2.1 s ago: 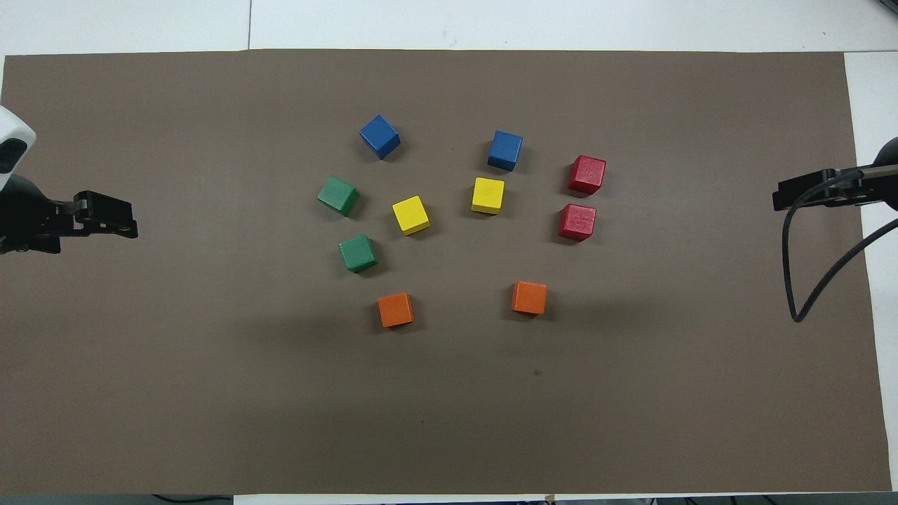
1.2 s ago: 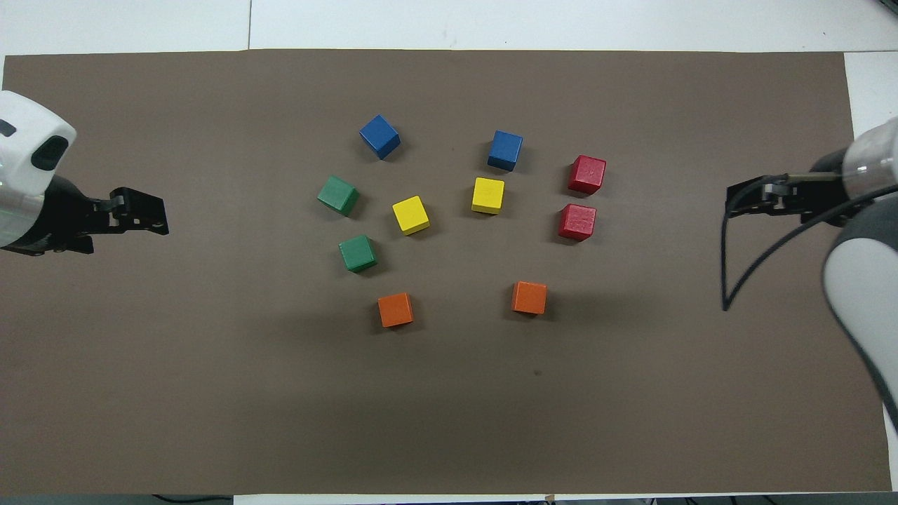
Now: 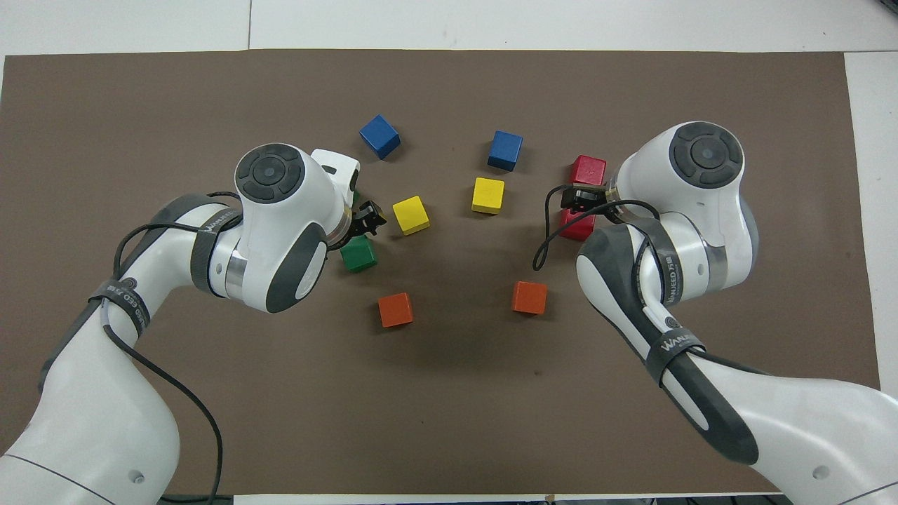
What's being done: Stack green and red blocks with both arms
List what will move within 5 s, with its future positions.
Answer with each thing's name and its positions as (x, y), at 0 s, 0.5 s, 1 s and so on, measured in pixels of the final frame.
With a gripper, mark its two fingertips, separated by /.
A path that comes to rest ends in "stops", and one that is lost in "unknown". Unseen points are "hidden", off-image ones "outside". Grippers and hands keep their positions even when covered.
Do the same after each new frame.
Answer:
green block: (358, 252) (355, 254) (322, 241) (248, 231) (184, 223) (199, 231) (199, 231) hidden hidden hidden hidden
red block: (577, 222) (577, 222) (580, 224) (648, 224) (709, 224) (710, 220) hidden (710, 220) stops
robot's left gripper: (368, 227)/(324, 251) (372, 245)/(343, 263) (277, 217)/(248, 229) (206, 225)/(176, 229) (202, 222)/(174, 224) (216, 231)/(184, 235) (229, 179)/(179, 198) (340, 171)/(310, 211) (339, 161)/(313, 203) (344, 176)/(317, 215) (340, 188)/(324, 211)
robot's right gripper: (628, 217)/(577, 208) (606, 220)/(558, 211) (593, 223)/(566, 218) (679, 213)/(650, 211) (723, 221)/(694, 220) (735, 209)/(685, 208) (680, 162)/(624, 156) (621, 165)/(572, 152) (610, 158)/(563, 145) (597, 166)/(565, 157) (612, 162)/(582, 156)

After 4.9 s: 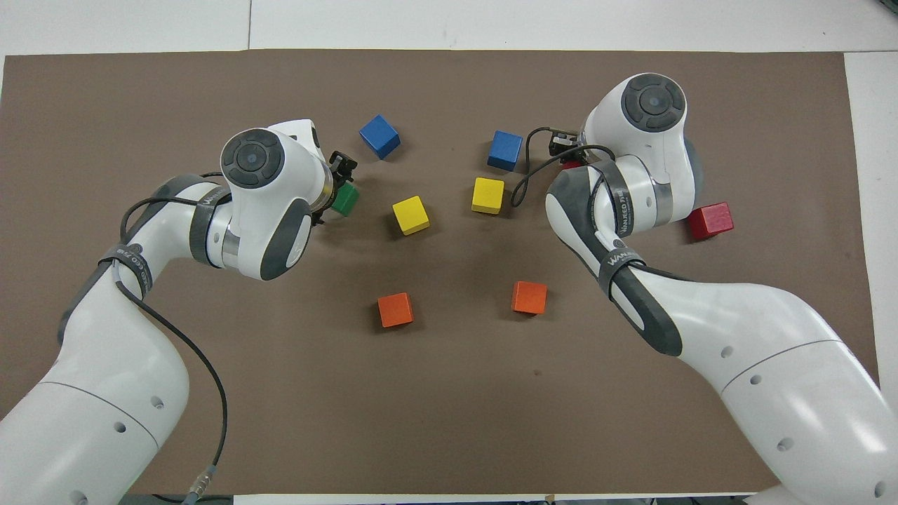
green block: (337, 195) (272, 204) (163, 211) (166, 215) (177, 220) stops
red block: (579, 163) hidden (744, 197) (727, 214) (720, 217) (719, 217) (725, 214) stops
robot's left gripper: (346, 186)/(331, 210) (235, 190)/(205, 206) (181, 210)/(151, 214) (200, 216)/(170, 218) (199, 218)/(169, 220) (203, 222)/(174, 224) (205, 219)/(153, 222) (152, 247)/(86, 255) (143, 265)/(75, 273) (135, 264)/(66, 272) (130, 258)/(59, 266)
robot's right gripper: (600, 166)/(572, 158) (715, 157)/(679, 158) (752, 190)/(719, 193) (738, 196)/(707, 199) (734, 199)/(703, 202) (735, 199)/(702, 202) (754, 195)/(701, 200) (815, 166)/(746, 176) (843, 199)/(768, 211) (850, 202)/(774, 213) (868, 222)/(791, 233)

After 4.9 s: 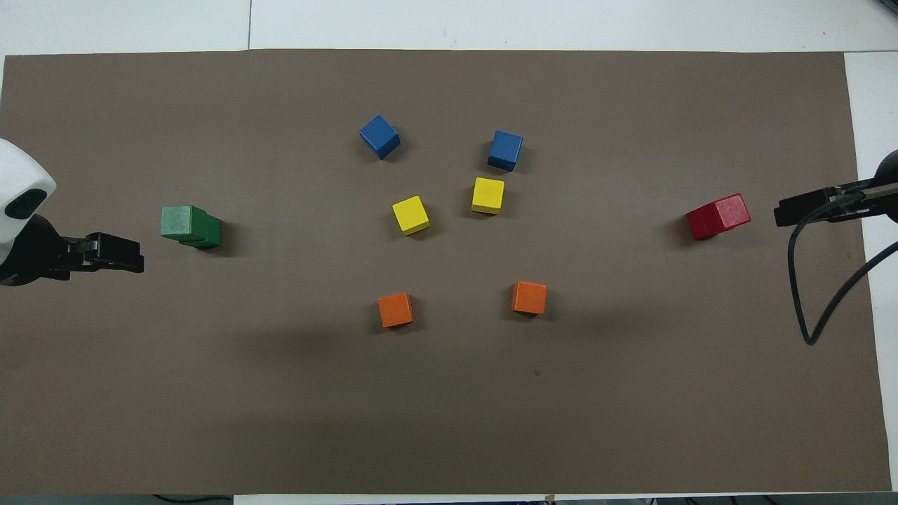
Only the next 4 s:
robot's left gripper: (132, 260)/(62, 268) (128, 247)/(58, 255) (147, 246)/(78, 252) stops
robot's right gripper: (866, 215)/(788, 226) (867, 224)/(790, 234) (865, 228)/(788, 237) stops

